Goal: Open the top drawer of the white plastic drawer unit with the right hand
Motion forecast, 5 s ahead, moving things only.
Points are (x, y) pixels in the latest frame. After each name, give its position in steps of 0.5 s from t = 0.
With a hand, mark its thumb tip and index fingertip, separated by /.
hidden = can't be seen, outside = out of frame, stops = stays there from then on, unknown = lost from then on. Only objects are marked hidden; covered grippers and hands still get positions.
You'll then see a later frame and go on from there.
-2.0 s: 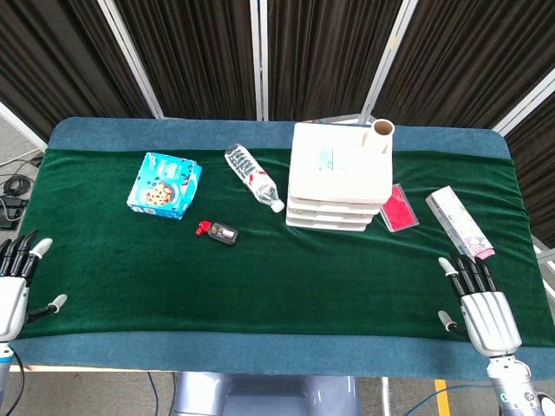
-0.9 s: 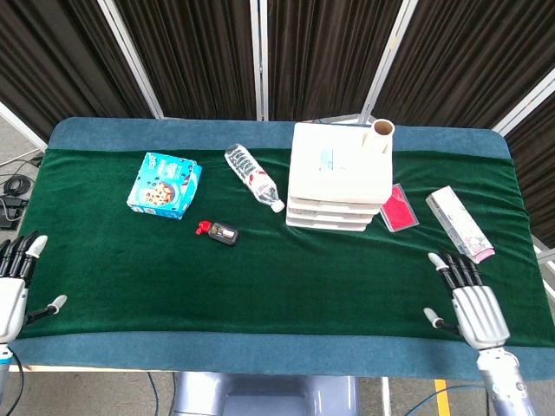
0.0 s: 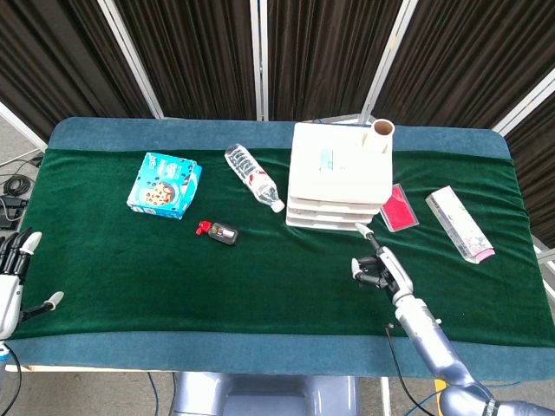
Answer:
left robot hand: (62, 293)/(40, 233) (58, 290)/(34, 231) (56, 288)/(31, 229) (56, 288)/(30, 228) (57, 289)/(32, 229) (57, 289)/(33, 229) (58, 289)/(34, 229) (59, 290)/(35, 229) (59, 291)/(36, 230) (61, 292)/(39, 231) (62, 292)/(41, 232)
right robot hand: (354, 259)/(356, 224) (338, 248)/(342, 216) (328, 240)/(329, 209) (325, 235)/(325, 205) (326, 234)/(325, 206) (324, 234)/(323, 207) (323, 234)/(320, 211) (326, 240)/(323, 217) (329, 248)/(324, 220) (336, 266)/(331, 231) (352, 250)/(340, 223)

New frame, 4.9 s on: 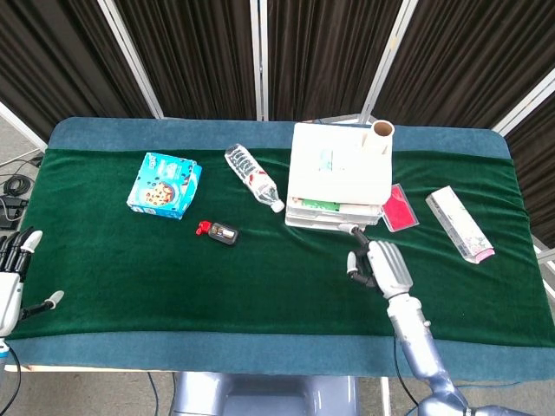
translucent top drawer: (336, 183) (336, 183) (336, 183) (336, 183) (336, 185) (336, 190) (337, 195) (338, 201) (338, 207) (338, 212) (338, 214)
right robot hand: (351, 252)/(339, 226) (355, 239)/(346, 210) (354, 232)/(345, 206) (352, 230)/(342, 208) (353, 229)/(342, 211) (355, 231)/(344, 217) (361, 235)/(351, 221) (365, 242)/(353, 228) (368, 247)/(355, 236) (370, 252)/(357, 241) (371, 254)/(357, 243)

